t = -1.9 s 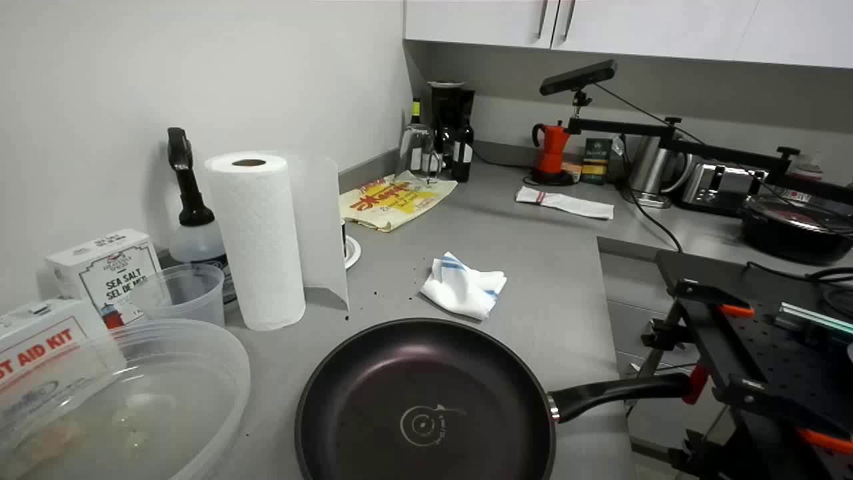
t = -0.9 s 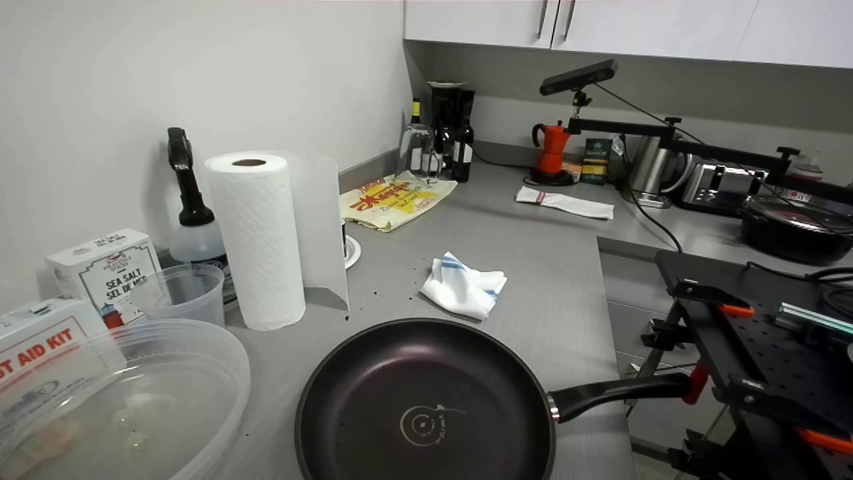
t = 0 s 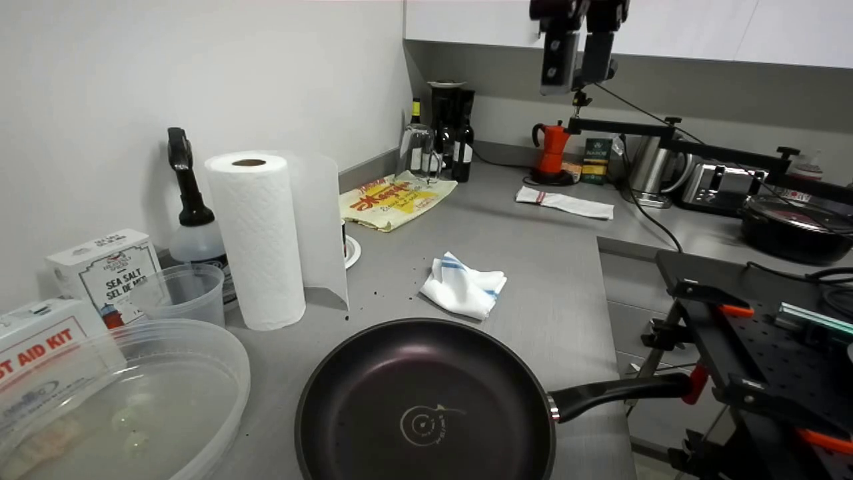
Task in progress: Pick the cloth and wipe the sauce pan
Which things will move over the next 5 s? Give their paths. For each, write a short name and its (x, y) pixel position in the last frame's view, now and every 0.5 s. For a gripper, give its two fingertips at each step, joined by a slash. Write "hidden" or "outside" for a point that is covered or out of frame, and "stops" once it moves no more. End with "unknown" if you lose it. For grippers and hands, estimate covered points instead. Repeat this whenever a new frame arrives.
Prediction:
gripper: (587, 80)/(551, 93) (563, 144)/(515, 163) (525, 172)/(476, 186) (516, 189)/(470, 201) (523, 210)/(479, 222) (521, 237)/(479, 253) (514, 248)/(474, 264) (510, 250)/(469, 265) (508, 251)/(467, 267) (510, 253)/(469, 269) (509, 274)/(467, 286)

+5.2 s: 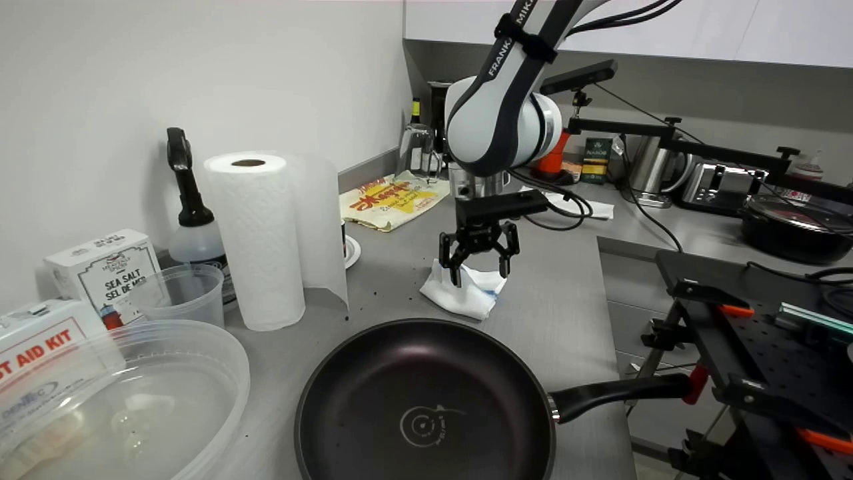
gripper: (503, 277)/(461, 286) (488, 286)/(448, 294) (485, 286)/(446, 294) (476, 290)/(452, 295) (468, 293)/(461, 295) (477, 289)/(452, 294) (469, 291)/(459, 293) (473, 287)/(451, 291) (478, 282)/(444, 289) (467, 287)/(454, 289) (464, 287)/(458, 288)

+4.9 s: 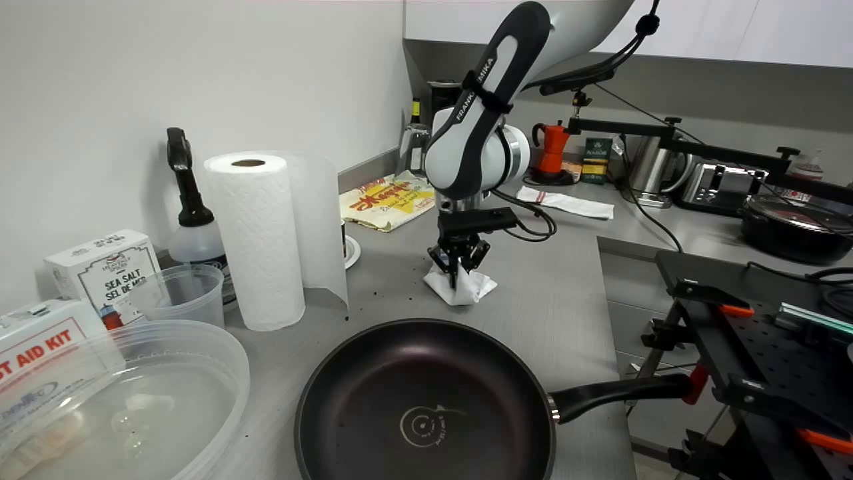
white cloth with blue stripes: (458, 283) (450, 284) (442, 286) (430, 279) (430, 285) (436, 306) (440, 331) (443, 349) (441, 341) (445, 343) (448, 360)
gripper: (464, 287)/(458, 288) (467, 292)/(461, 294) (452, 290)/(446, 291) (437, 281)/(430, 283) (438, 282)/(430, 284) (460, 328)/(453, 332) (468, 362)/(461, 367) (456, 352)/(449, 358) (452, 345)/(445, 350) (456, 348)/(449, 353) (458, 358)/(451, 363)

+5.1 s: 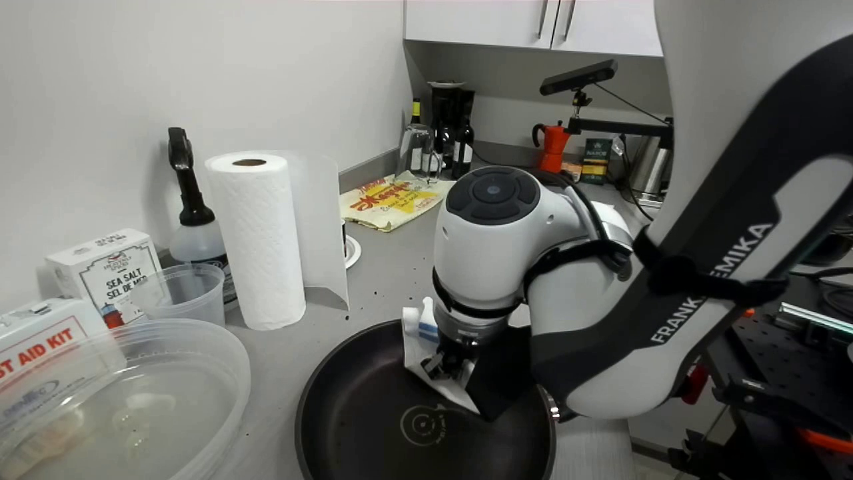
white cloth with blue stripes: (449, 364) (458, 406) (465, 449) (472, 477) (458, 458) (439, 380) (430, 290) (460, 269) (459, 277) stops
black frying pan: (435, 416) (435, 416) (435, 416) (443, 433) stops
gripper: (461, 368)/(454, 373) (470, 410)/(463, 416) (487, 466)/(479, 474) outside outside (455, 380)/(446, 386) (438, 287)/(430, 289) (472, 269)/(465, 270) (473, 287)/(466, 287) (458, 283)/(452, 283) (474, 279)/(448, 281)

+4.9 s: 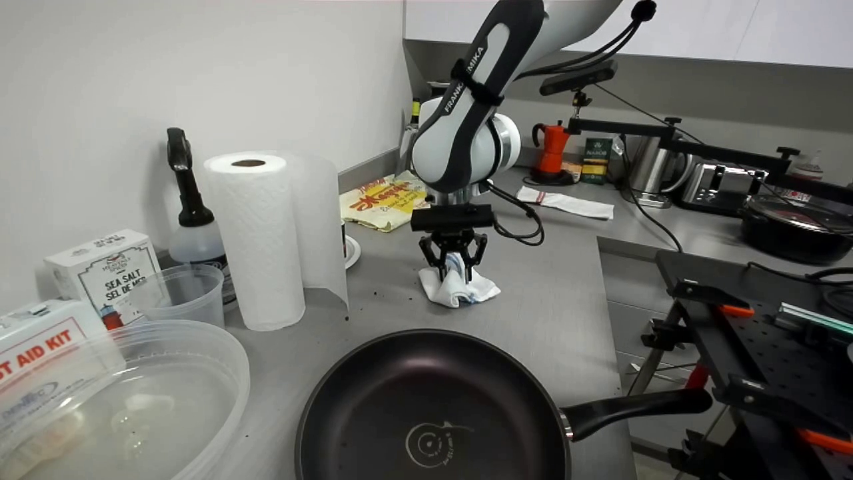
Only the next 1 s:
gripper: (467, 282)/(448, 282) (498, 262)/(456, 273) (535, 243)/(497, 267)

